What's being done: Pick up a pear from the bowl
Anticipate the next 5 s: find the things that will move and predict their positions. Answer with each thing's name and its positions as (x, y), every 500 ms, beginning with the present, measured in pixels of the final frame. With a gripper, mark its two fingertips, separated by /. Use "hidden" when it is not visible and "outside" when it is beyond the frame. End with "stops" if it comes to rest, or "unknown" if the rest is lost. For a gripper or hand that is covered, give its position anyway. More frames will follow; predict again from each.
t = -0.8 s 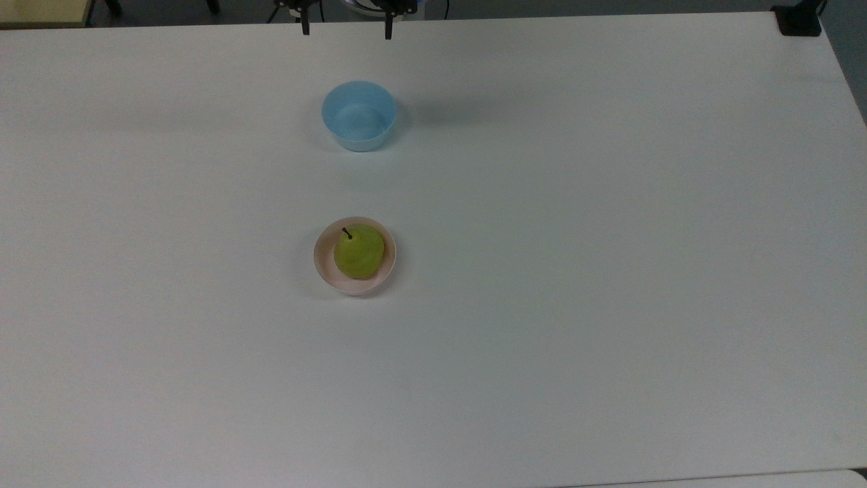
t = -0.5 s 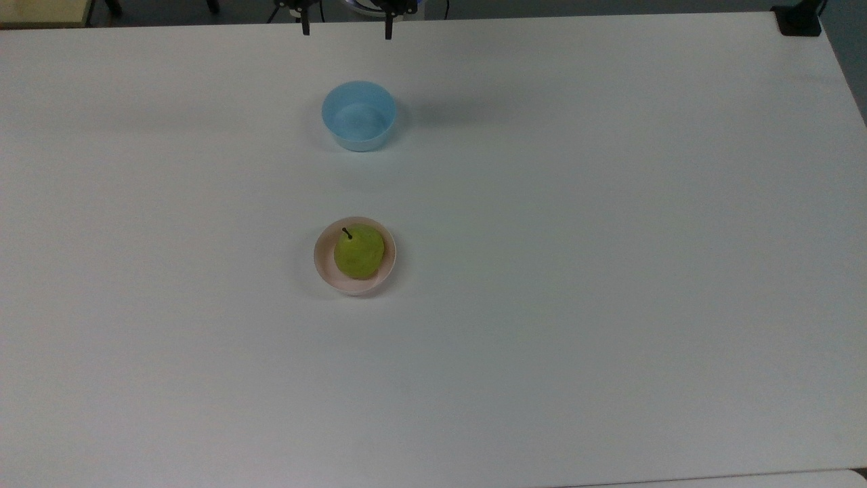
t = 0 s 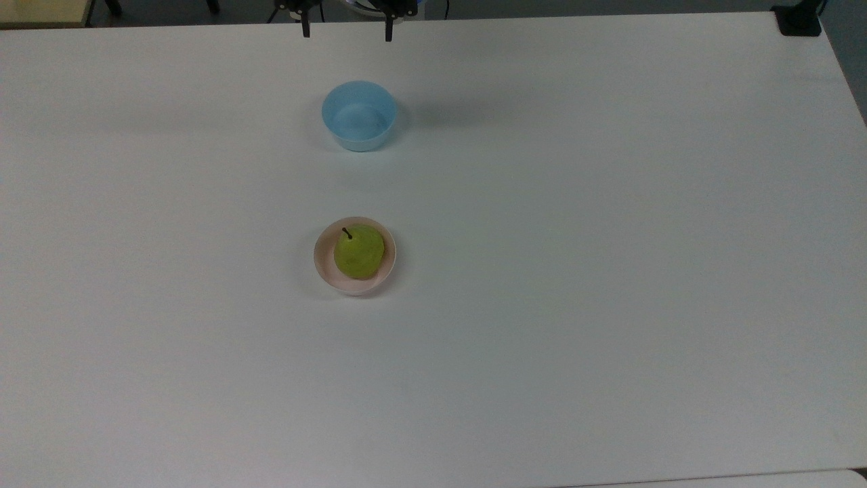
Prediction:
green pear: (359, 252) (359, 252) (359, 252) (359, 252) (359, 252) (358, 253) (356, 251) (352, 232) (328, 198) (239, 213) (200, 248)
gripper: (310, 34)/(383, 37) (312, 95)/(385, 97) (297, 184)/(365, 183) (318, 235)/(373, 233) (335, 251)/(384, 248) (336, 253)/(381, 250) (337, 254)/(378, 251) (328, 234)/(372, 232) (316, 189)/(364, 188) (183, 186)/(232, 189) (173, 253)/(218, 256)

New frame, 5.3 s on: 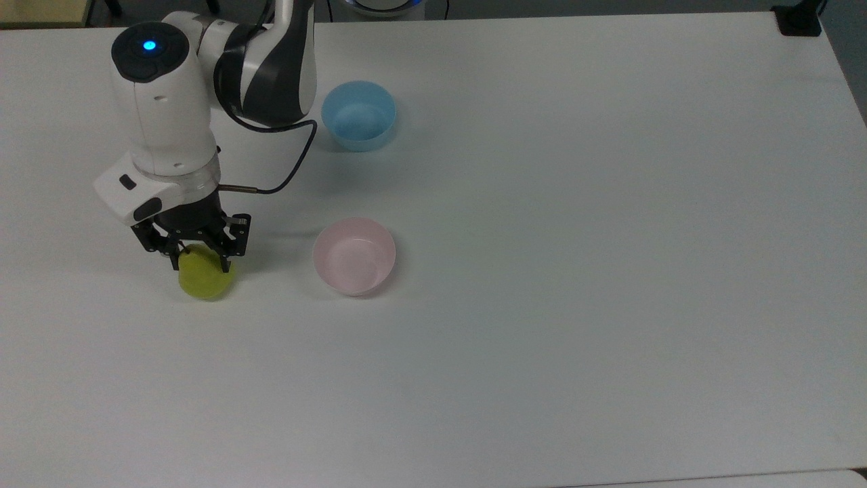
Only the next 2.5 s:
gripper: (181, 269)/(224, 271) (177, 271)/(225, 273) (174, 249)/(243, 254) (273, 164)/(346, 168) (311, 67)/(386, 73) (306, 59)/(380, 66)

